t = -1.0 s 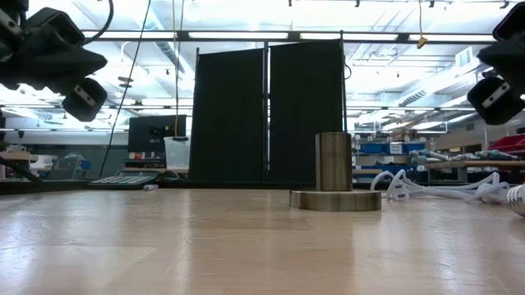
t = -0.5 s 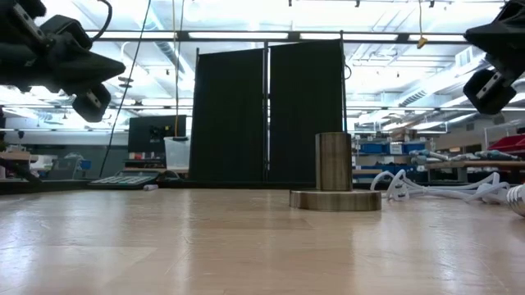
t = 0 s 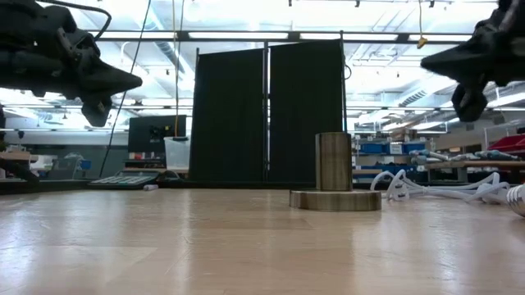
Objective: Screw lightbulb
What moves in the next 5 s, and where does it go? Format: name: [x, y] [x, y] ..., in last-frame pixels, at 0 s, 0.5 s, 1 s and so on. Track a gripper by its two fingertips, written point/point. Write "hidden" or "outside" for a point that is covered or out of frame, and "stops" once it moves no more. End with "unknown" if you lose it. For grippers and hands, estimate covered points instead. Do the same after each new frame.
robot's right gripper: [422, 62]/[422, 65] [406, 81]/[406, 83] stops

